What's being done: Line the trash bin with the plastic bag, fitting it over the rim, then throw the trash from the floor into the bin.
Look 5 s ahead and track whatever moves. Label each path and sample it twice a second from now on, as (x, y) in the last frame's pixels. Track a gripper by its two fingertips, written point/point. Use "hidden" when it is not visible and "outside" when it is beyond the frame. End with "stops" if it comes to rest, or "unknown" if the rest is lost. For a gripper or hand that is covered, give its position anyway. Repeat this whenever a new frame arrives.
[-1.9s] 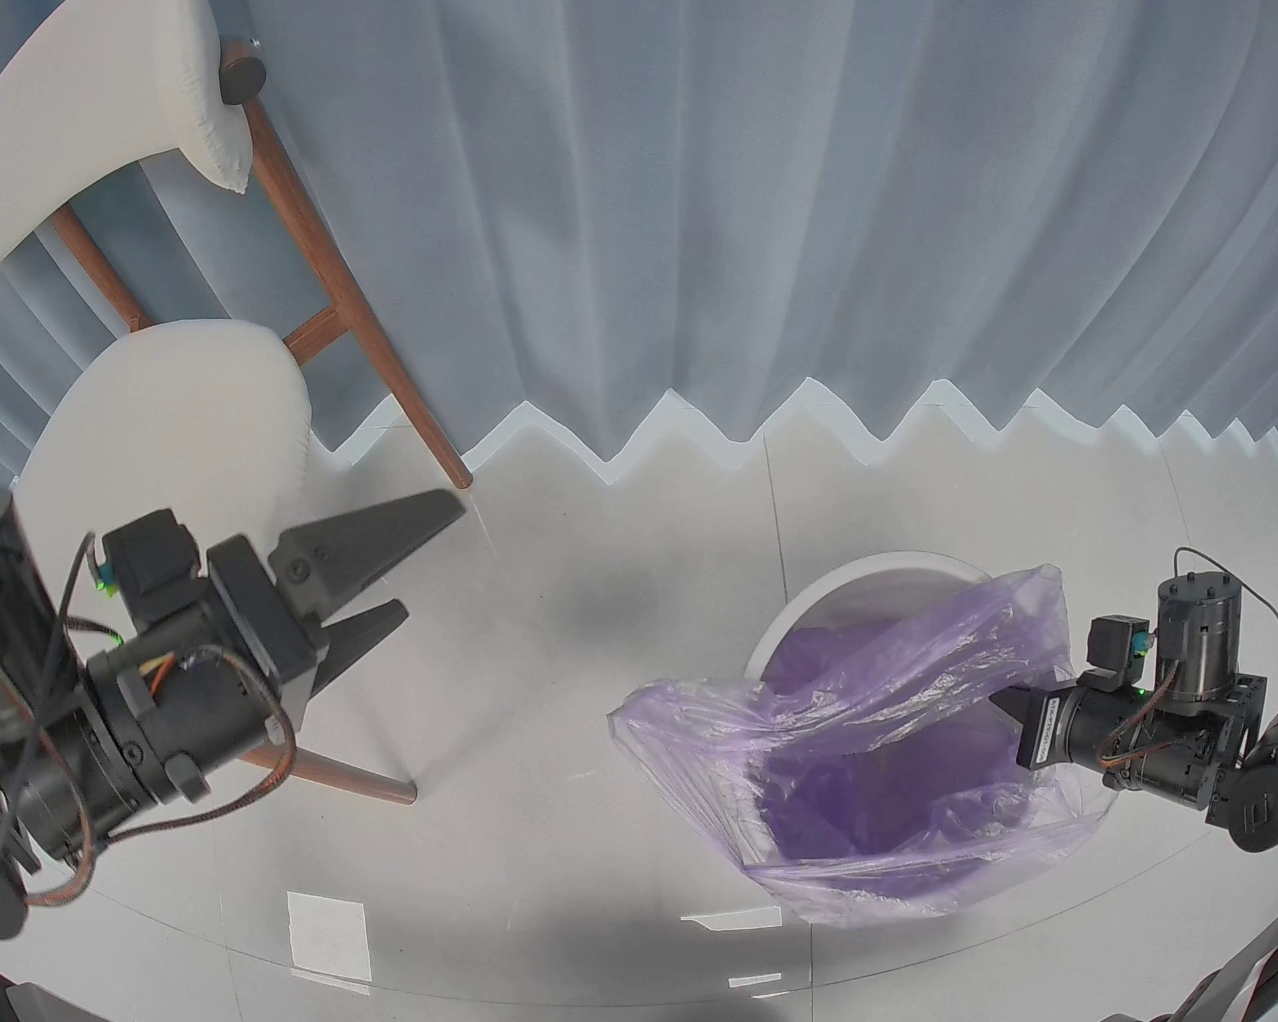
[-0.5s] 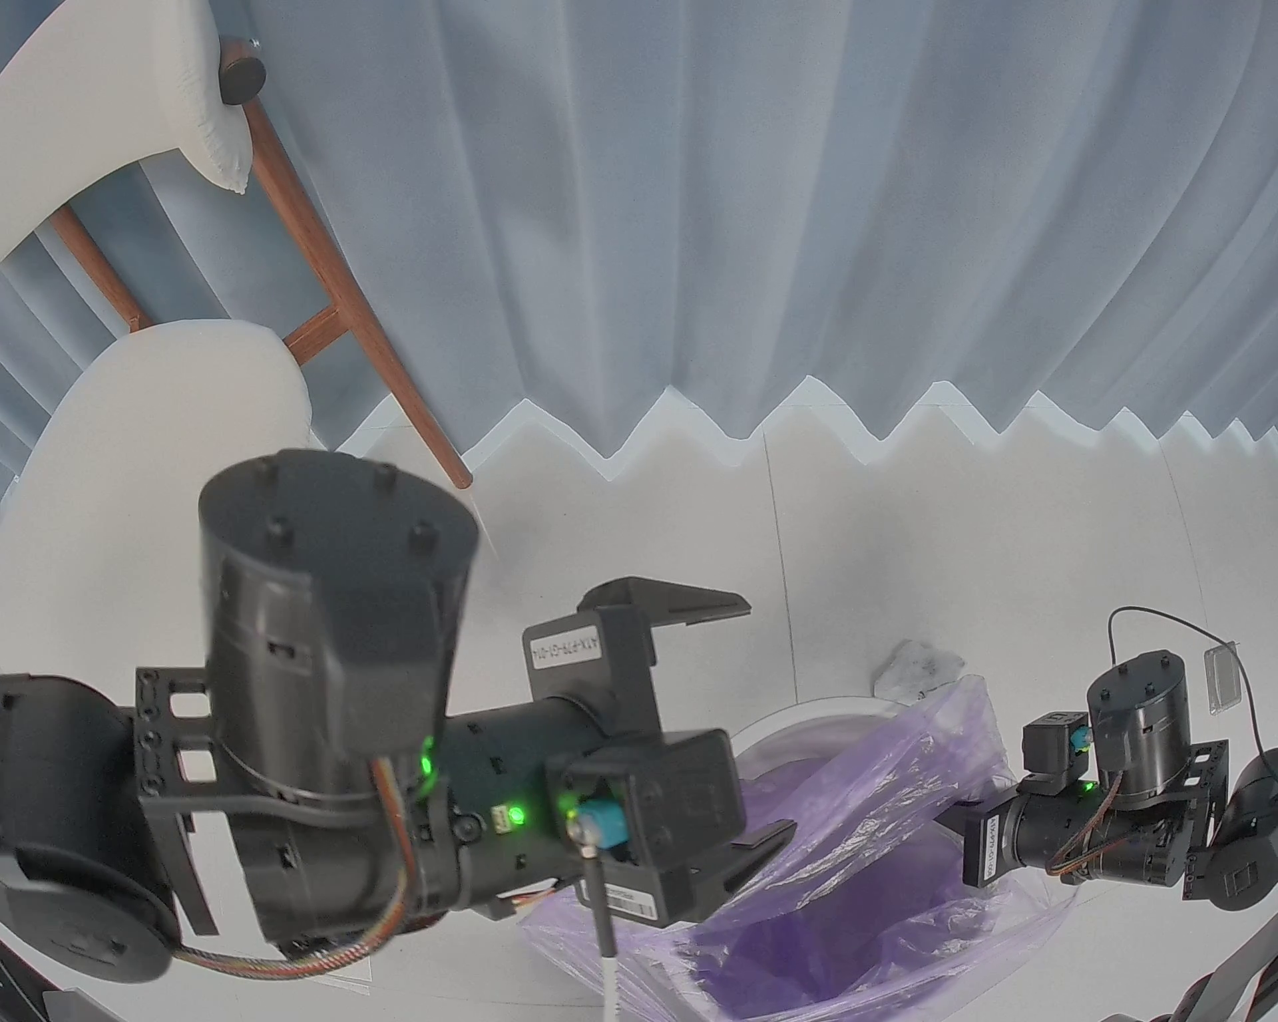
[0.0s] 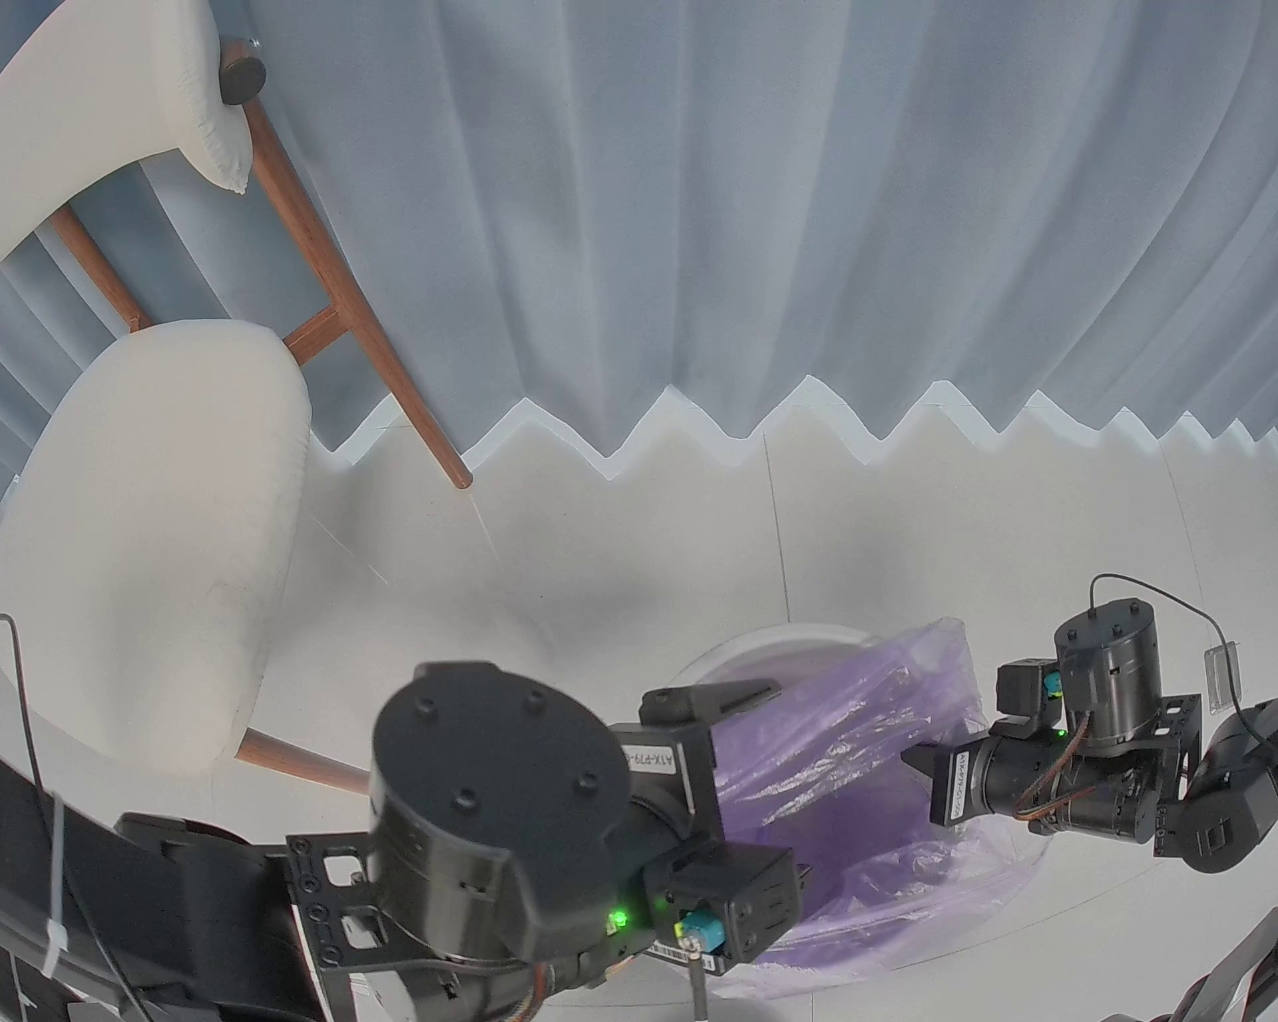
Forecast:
purple plastic bag: (821, 826) (817, 824) (814, 821) (811, 818) (790, 845) (769, 871) (754, 885) (745, 879) (738, 865) (731, 816) (730, 778)
white trash bin: (815, 792) (813, 794) (812, 796) (811, 798) (805, 841) (798, 883) (797, 908) (796, 904) (794, 887) (792, 819) (789, 775)
robot's left gripper: (773, 694)/(801, 866) (758, 644)/(791, 802) (773, 663)/(790, 727) (789, 654)/(792, 661) (745, 661)/(750, 668) (776, 637)/(784, 643) (685, 685)/(692, 690) (691, 698)/(699, 698) (631, 655)/(638, 650) (625, 630)/(630, 624) (650, 607)/(655, 600)
robot's right gripper: (907, 752)/(919, 749) (899, 726)/(911, 724) (892, 725)/(904, 723) (893, 766)/(905, 762) (895, 832)/(907, 825) (889, 841)/(901, 832) (897, 818)/(908, 808) (888, 797)/(898, 787) (904, 796)/(912, 785) (925, 702)/(931, 697) (922, 651)/(928, 648)

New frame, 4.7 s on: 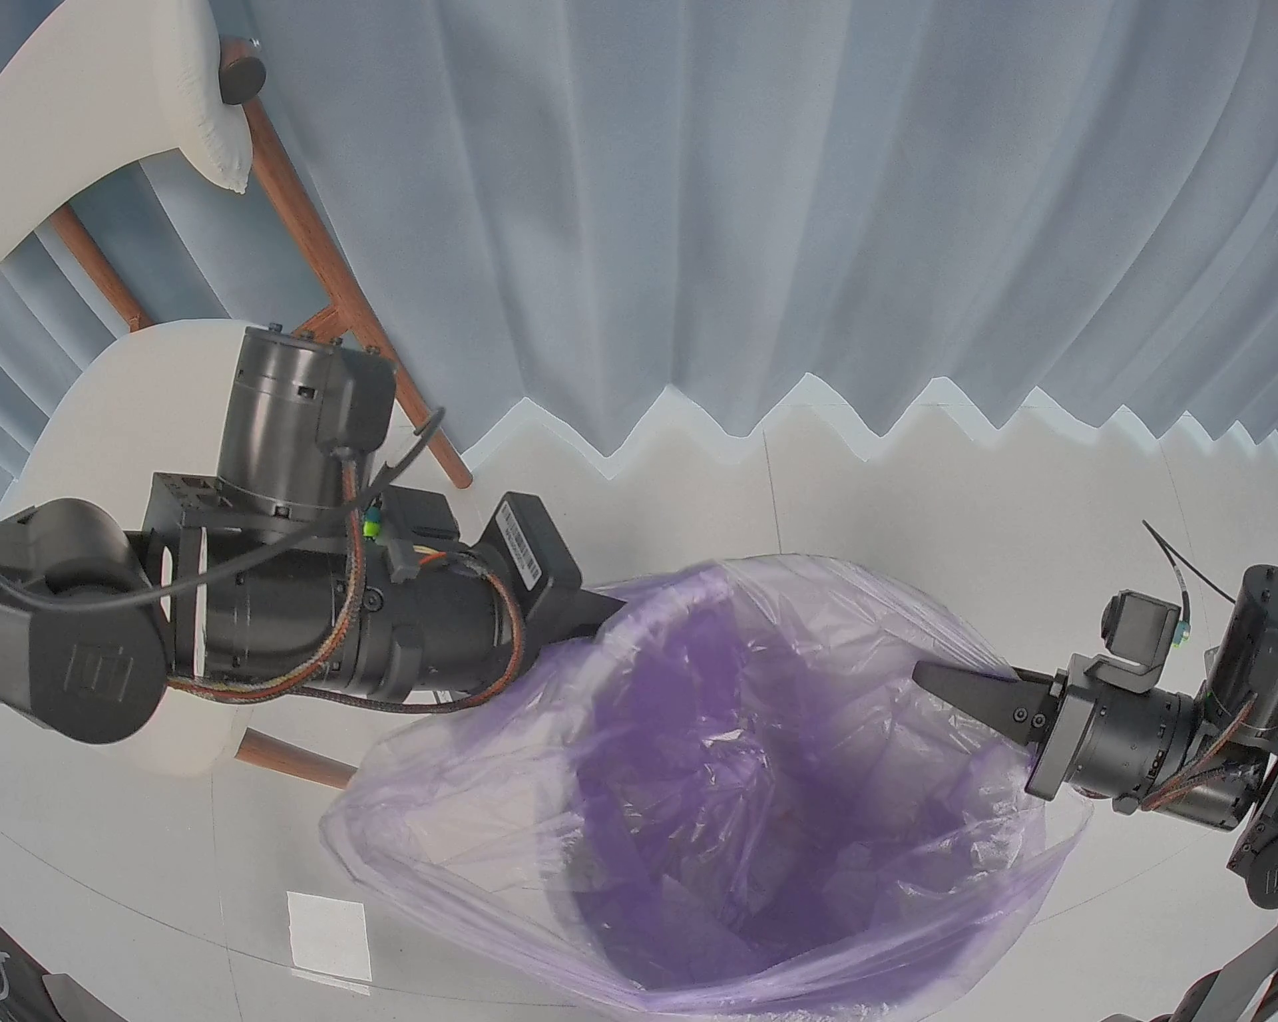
purple plastic bag: (729, 796) (732, 766) (734, 735) (743, 711) (761, 665) (783, 599) (789, 574) (800, 559) (806, 480) (789, 455) (777, 472)
white trash bin: (791, 792) (788, 763) (785, 734) (786, 710) (789, 664) (799, 596) (809, 569) (813, 558) (818, 481) (797, 455) (785, 469)
robot's left gripper: (632, 626)/(637, 620) (621, 644)/(673, 572) (493, 584)/(552, 440) (428, 612)/(496, 476) (433, 694)/(524, 602) (425, 712)/(515, 630) (431, 733)/(517, 656) (422, 619)/(470, 498) (405, 554)/(440, 412) (625, 608)/(724, 491) (734, 649)/(846, 552)
robot's right gripper: (923, 675)/(929, 671) (922, 651)/(927, 648) (924, 632)/(930, 631) (927, 631)/(934, 630) (921, 575)/(928, 576) (932, 524)/(938, 528) (945, 502)/(951, 508) (953, 505)/(960, 511) (963, 429)/(973, 435) (925, 416)/(936, 419) (904, 435)/(916, 438)

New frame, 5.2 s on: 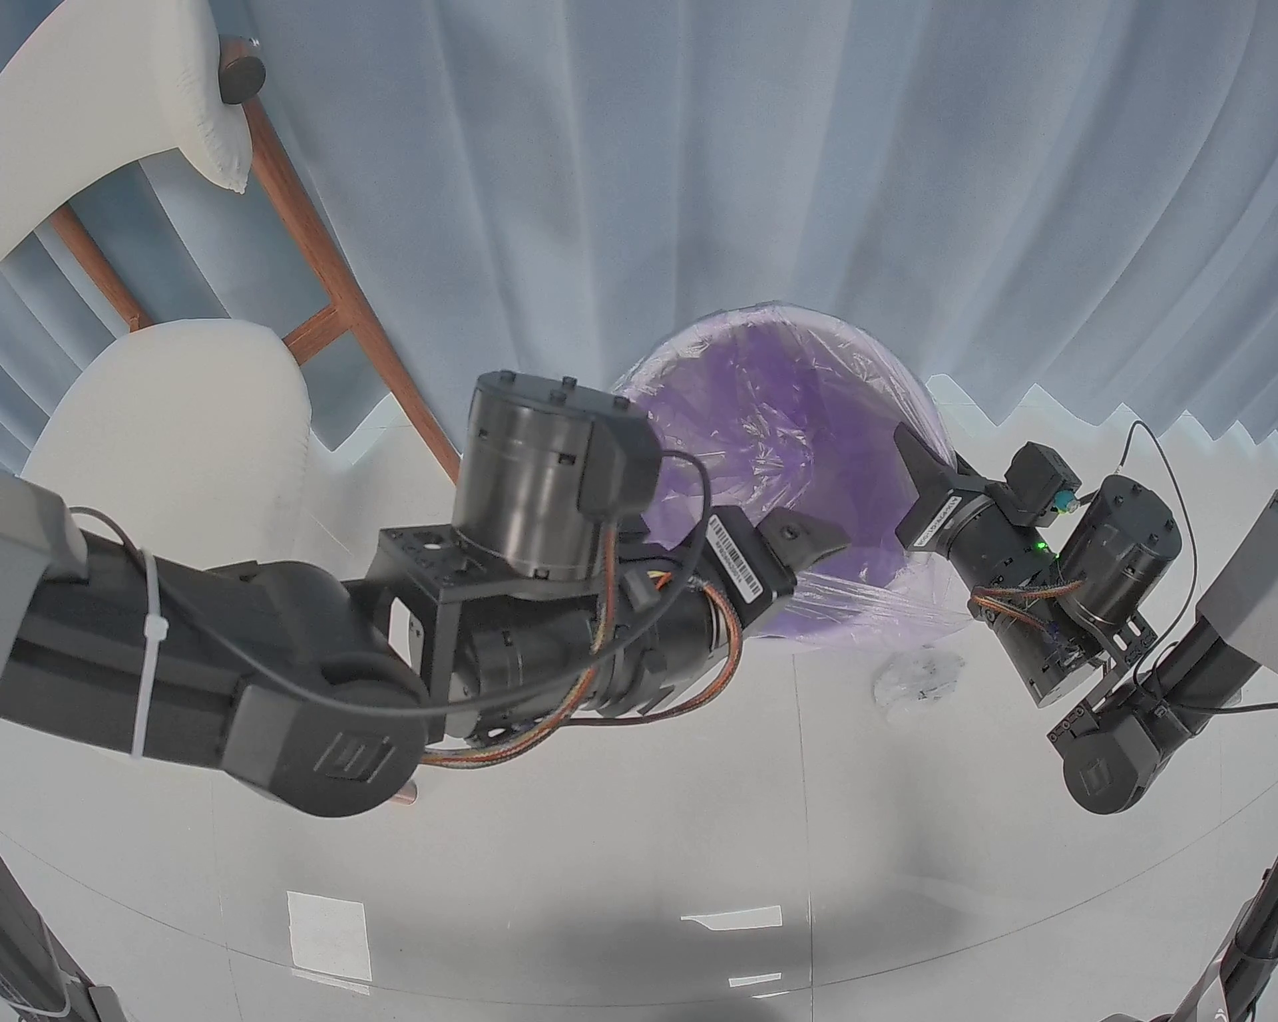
purple plastic bag: (773, 479) (777, 479) (771, 479) (786, 463) (798, 458) (796, 460) (795, 467) (778, 509) (747, 571) (720, 617) (700, 638)
white trash bin: (781, 475) (785, 475) (777, 477) (797, 457) (808, 437) (812, 435) (815, 439) (796, 477) (762, 539) (732, 588) (709, 615)
robot's left gripper: (736, 637)/(841, 540) (732, 618)/(825, 519) (751, 600)/(799, 549) (746, 569)/(750, 565) (741, 654)/(746, 651) (742, 677)/(748, 674) (692, 701)/(786, 652) (569, 755)/(687, 695) (312, 500)/(359, 387) (184, 490)/(187, 362) (139, 536)/(131, 413)
robot's right gripper: (904, 434)/(915, 436) (908, 433)/(920, 435) (901, 431)/(913, 433) (917, 425)/(929, 428) (941, 394)/(951, 399) (942, 420)/(951, 427) (952, 414)/(960, 421) (943, 451)/(951, 459) (894, 518)/(902, 525) (834, 560)/(843, 564) (801, 577)/(811, 579)

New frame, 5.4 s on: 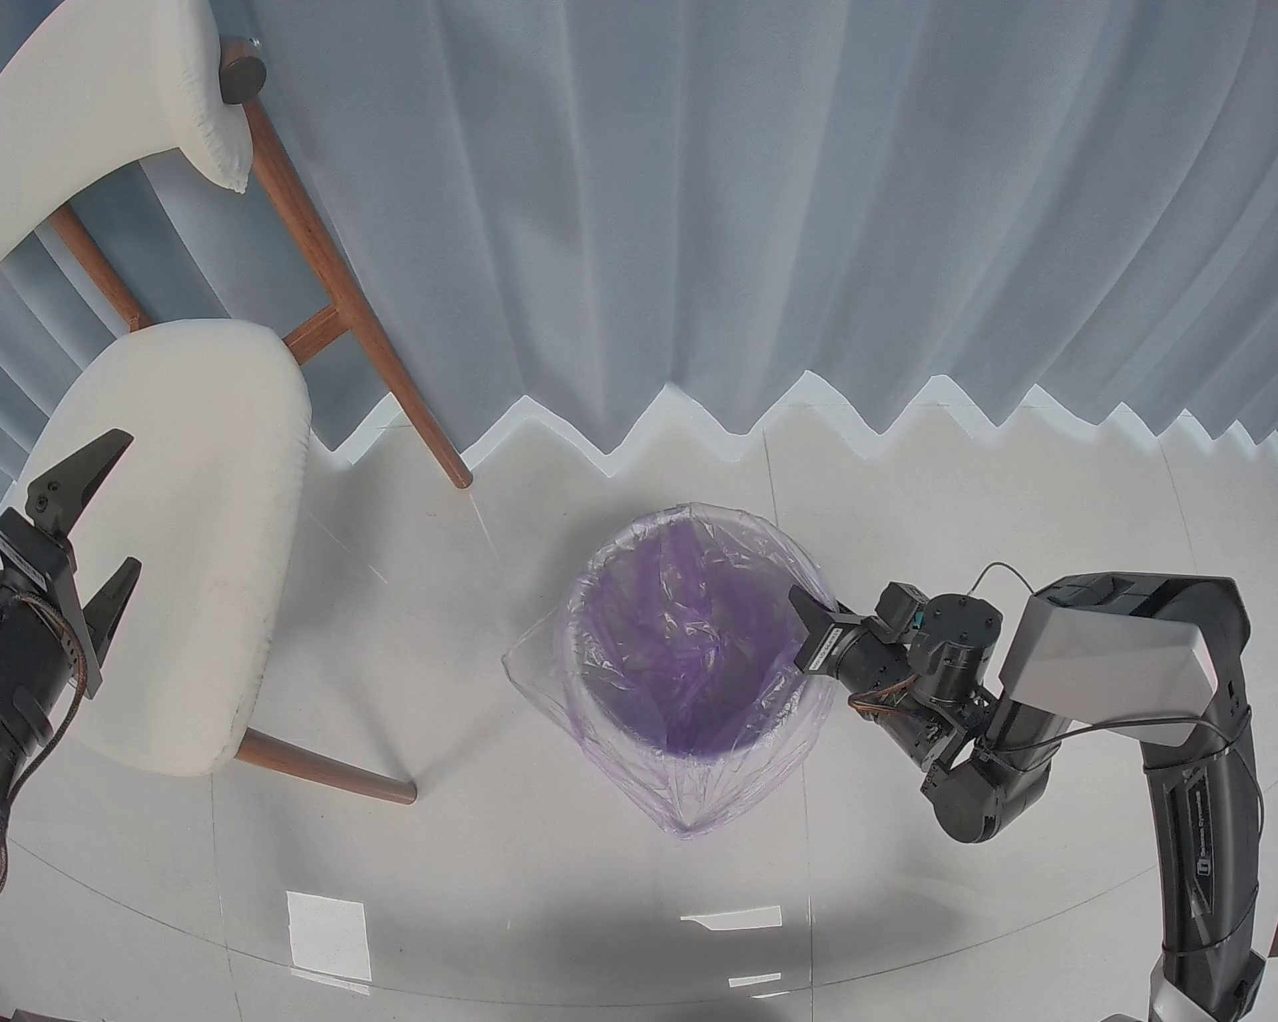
robot's left gripper: (134, 560)/(124, 440) (132, 560)/(121, 440) (134, 557)/(123, 436) (146, 551)/(147, 443) (201, 577)/(247, 530) (249, 447)/(340, 428) (239, 427)/(340, 404) (237, 433)/(339, 412) (227, 451)/(330, 430) (214, 466)/(316, 446) (203, 487)/(303, 471)
robot's right gripper: (796, 594)/(806, 595) (787, 586)/(797, 588) (757, 584)/(826, 594) (810, 589)/(879, 600) (838, 558)/(899, 580) (908, 588)/(956, 627) (873, 621)/(923, 649) (841, 621)/(892, 645) (818, 639)/(872, 654) (820, 649)/(881, 657) (829, 631)/(894, 642)

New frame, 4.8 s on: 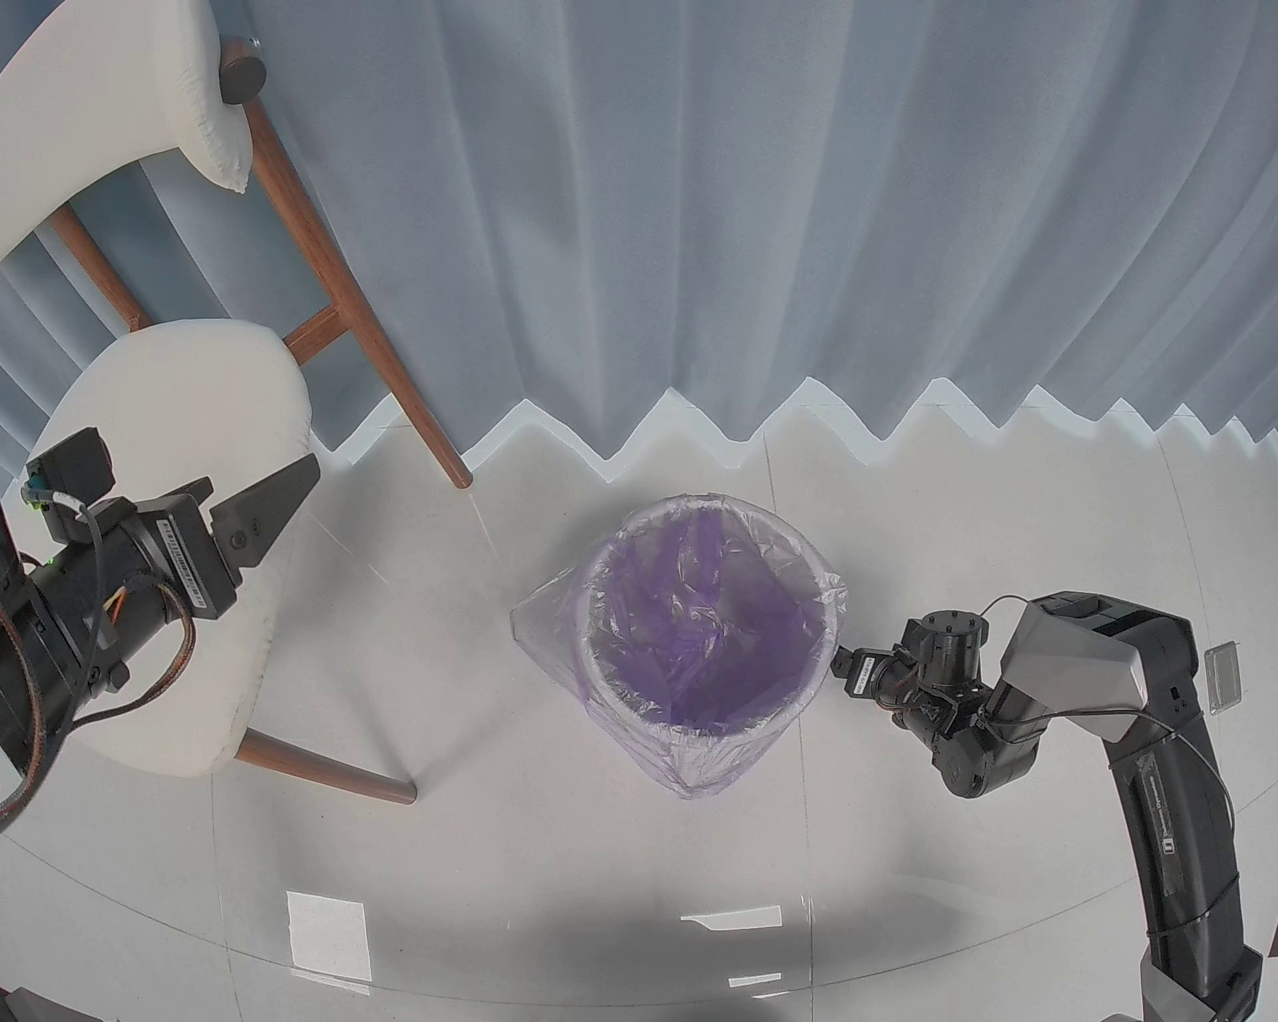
crumpled white paper: hidden (917, 681) (917, 681) (917, 681) (917, 681) (916, 681) (917, 681) (928, 661) (882, 611) (797, 543) (745, 553)
robot's left gripper: (210, 484)/(311, 468) (190, 481)/(288, 464) (121, 532)/(205, 518) (64, 504)/(136, 476) (63, 496)/(135, 466) (69, 485)/(142, 453) (73, 481)/(148, 447) (73, 486)/(148, 452) (67, 483)/(140, 449) (1, 562)/(67, 523) (19, 790)/(87, 783)
robot's right gripper: (829, 645)/(895, 653) (848, 620)/(911, 637) (946, 629)/(1007, 655) (957, 639)/(1016, 666) (951, 651)/(1010, 678) (930, 661)/(988, 686) (920, 654)/(970, 685) (944, 672)/(949, 676) (1005, 521)/(1009, 526) (853, 469)/(858, 472) (785, 554)/(792, 553)

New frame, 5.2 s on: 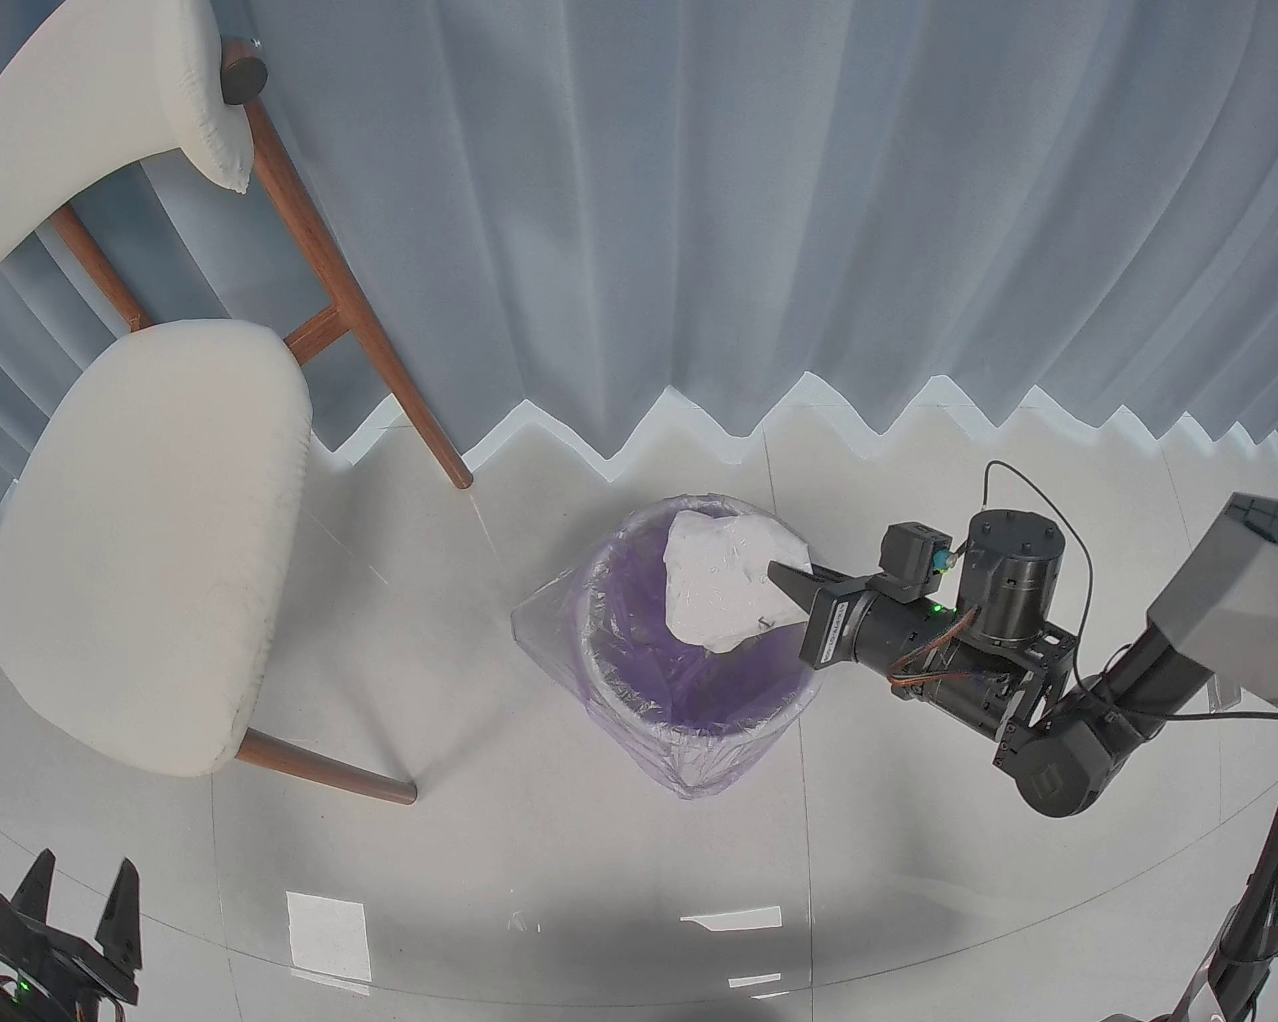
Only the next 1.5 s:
crumpled white paper: (733, 579) (725, 617) (722, 622) (718, 627)
robot's left gripper: (52, 852)/(130, 865) (65, 853)/(156, 902) stops
robot's right gripper: (776, 574)/(783, 572) (764, 610)/(770, 609) (736, 597)/(802, 579) (901, 445)/(986, 441)

